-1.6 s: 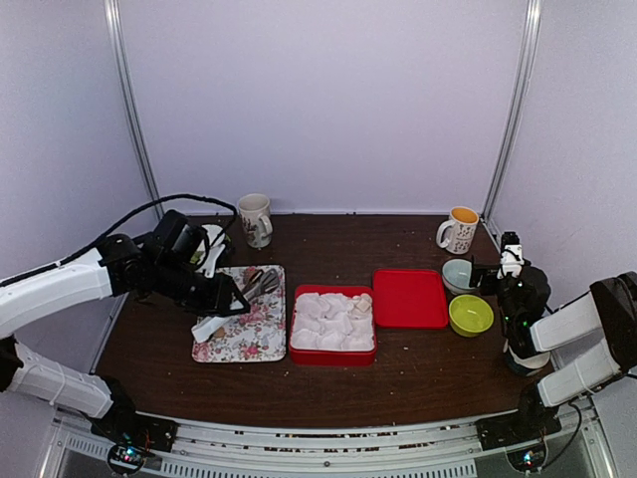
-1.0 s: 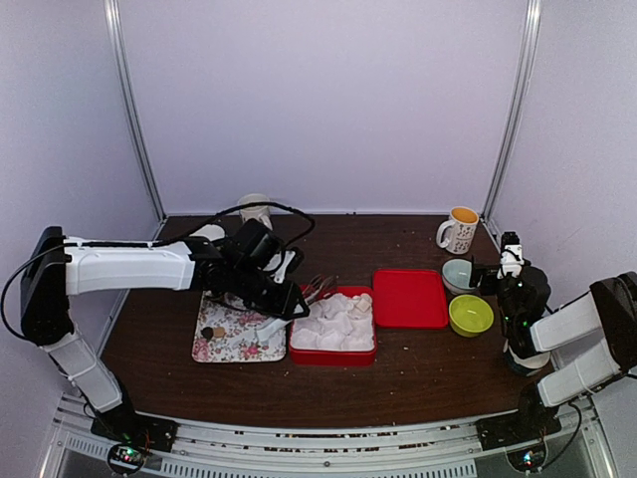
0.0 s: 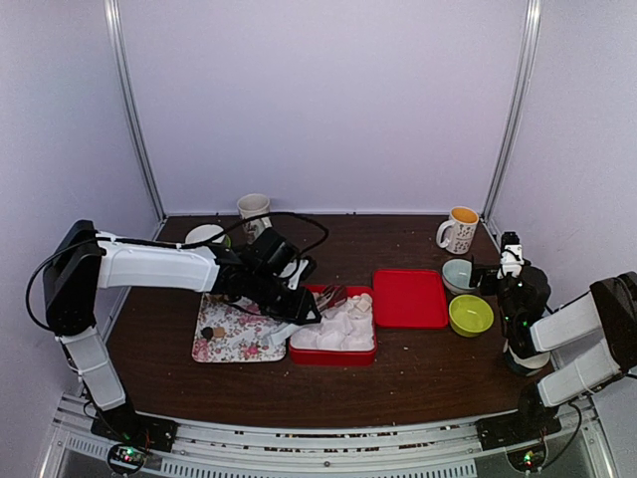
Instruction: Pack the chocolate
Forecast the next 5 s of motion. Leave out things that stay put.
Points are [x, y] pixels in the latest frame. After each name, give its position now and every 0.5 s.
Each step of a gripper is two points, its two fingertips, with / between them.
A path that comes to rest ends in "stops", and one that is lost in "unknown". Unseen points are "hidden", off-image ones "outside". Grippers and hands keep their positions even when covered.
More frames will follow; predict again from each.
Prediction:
metal tongs with white handle: [308, 315] [305, 310] [302, 305] [275, 296] [232, 302] [203, 315] [192, 331] [190, 336] [188, 340] [186, 340] [187, 332]
dark round chocolate: [207, 333] [207, 333] [207, 333] [207, 333] hidden [207, 333] [207, 333] [207, 333] [207, 333] [207, 331] [210, 318]
robot's left gripper: [307, 318]/[318, 319] [305, 317]/[319, 318] [305, 316]/[319, 317] [281, 295]/[295, 296] [231, 304]/[246, 304] [200, 324]/[215, 324] [186, 336]/[203, 338] [179, 343]/[196, 345] [179, 346]/[196, 348] [180, 345]/[195, 347] [178, 340]/[193, 341]

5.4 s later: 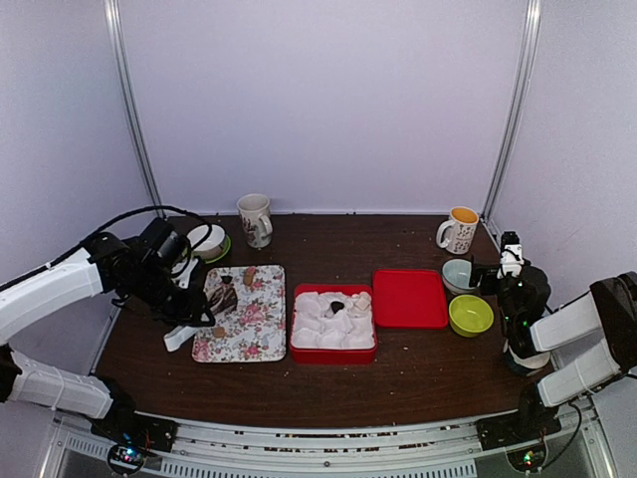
metal tongs with white handle: [201, 318] [240, 330] [243, 326] [241, 321] [240, 321] [241, 329] [241, 334] [240, 313] [262, 303] [281, 308] [276, 306]
dark round chocolate: [228, 298] [263, 312] [265, 314] [265, 314] [265, 315] [265, 315] [264, 312] [267, 288] [295, 278] [311, 289] [312, 304]
robot's left gripper: [200, 323]/[213, 323] [236, 332]/[249, 334] [237, 328]/[254, 331] [233, 320]/[251, 323] [235, 325]/[253, 327] [236, 334]/[256, 336] [236, 340]/[250, 342] [235, 314]/[248, 315] [268, 306]/[280, 307] [282, 313]/[294, 314] [274, 313]/[290, 315]

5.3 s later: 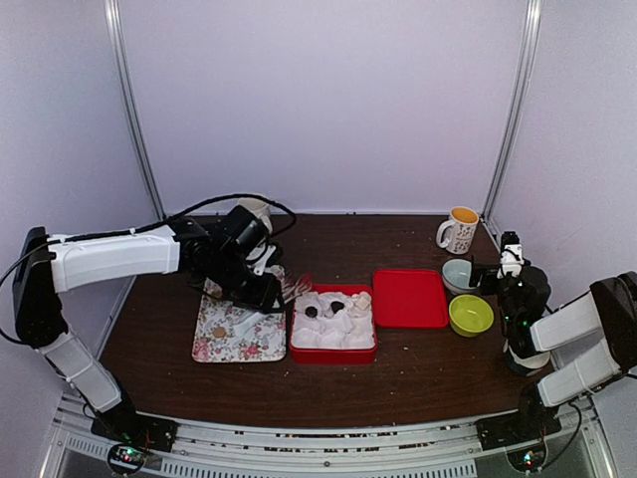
metal tongs with white handle: [273, 305] [250, 291] [232, 289] [230, 292] [232, 297] [232, 294] [228, 291] [226, 287] [250, 294] [274, 301] [303, 313]
tan square chocolate: hidden hidden [248, 279] [248, 279] [248, 279] [248, 279] hidden [250, 265] [285, 269] [314, 278] [345, 294]
robot's left gripper: [266, 306]/[283, 309] [234, 292]/[250, 293] [229, 292]/[245, 292] [222, 298]/[239, 298] [227, 303]/[243, 303] [229, 297]/[243, 297] [226, 296]/[238, 296] [224, 291]/[235, 291] [251, 296]/[261, 299] [275, 304]/[285, 308] [305, 317]/[314, 321]

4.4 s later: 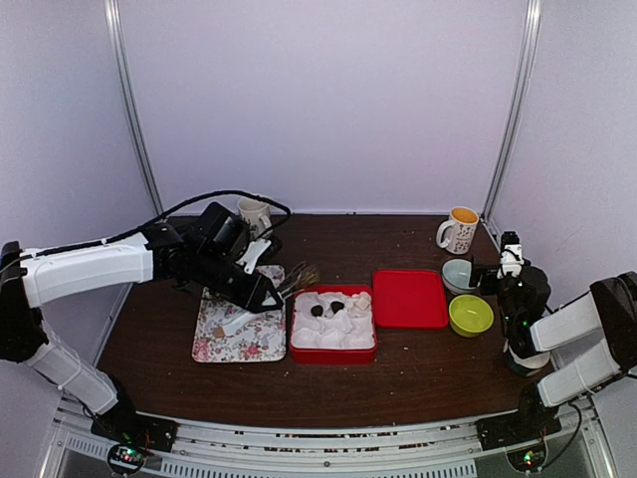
metal tongs with white handle: [270, 300] [300, 311] [316, 324] [320, 327] [320, 325] [292, 291] [240, 292] [228, 297] stops
tan square chocolate: [310, 276] [342, 291] [357, 310] [359, 316] [359, 328] stops
robot's left gripper: [271, 302]/[281, 306] [302, 315]/[311, 320] [317, 332]/[326, 336] [320, 332]/[330, 337] [319, 330]/[329, 335] [288, 292]/[300, 297] [228, 290]/[242, 291] [225, 298]/[242, 298] [221, 302]/[239, 302] [225, 300]/[241, 299] [227, 295]/[244, 294]

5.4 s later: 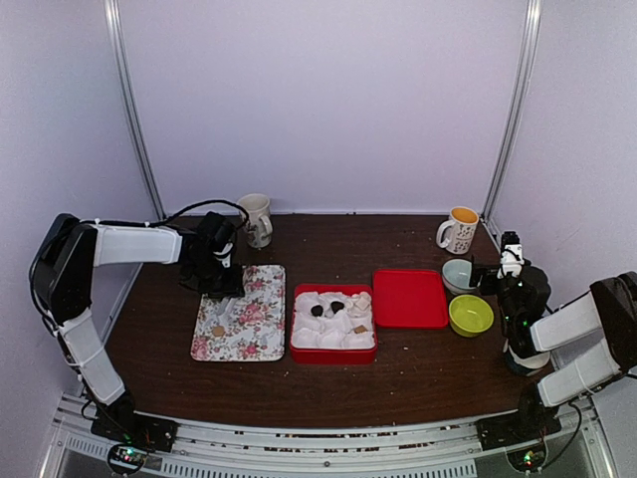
metal tongs with white handle: [228, 297] [227, 294] [236, 295] [277, 311] [299, 328] [299, 331] [296, 330] [292, 324] [248, 302] [218, 308] [210, 315]
tan oval chocolate: hidden hidden [264, 268] [316, 289] [339, 312] [339, 316] [337, 319] stops
robot's left gripper: [230, 295]/[242, 294] [227, 295]/[239, 294] [234, 298]/[245, 298] [283, 318]/[292, 321] [299, 335]/[308, 338] [298, 337]/[307, 340] [293, 335]/[304, 340] [290, 330]/[302, 335] [248, 297]/[263, 301] [210, 310]/[226, 311] [203, 321]/[219, 322]

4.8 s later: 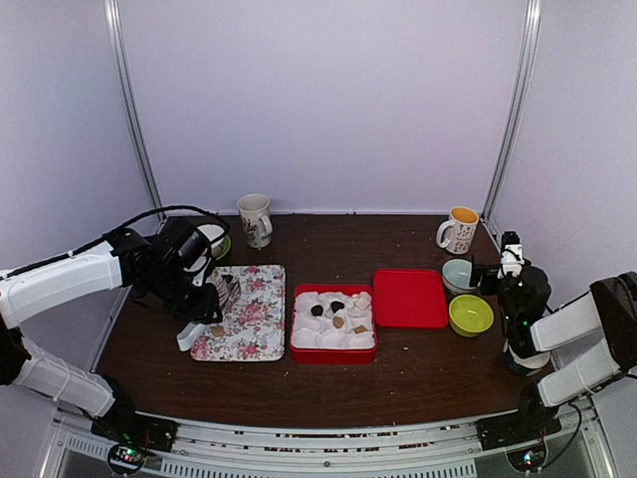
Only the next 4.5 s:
metal tongs with white handle: [210, 314] [210, 316] [217, 312] [215, 308] [213, 305] [211, 301] [219, 300] [245, 313] [258, 318] [263, 322]
tan rounded chocolate: [218, 296] [218, 296] hidden hidden hidden hidden [241, 277] [278, 288] [300, 294] [306, 301]
robot's left gripper: [204, 317]/[220, 318] [203, 321]/[220, 321] [210, 317]/[227, 316] [209, 313]/[225, 313] [209, 308]/[221, 309] [208, 299]/[218, 298] [222, 305]/[231, 305] [252, 315]/[260, 316] [262, 321]/[269, 324] [265, 324]/[272, 327]

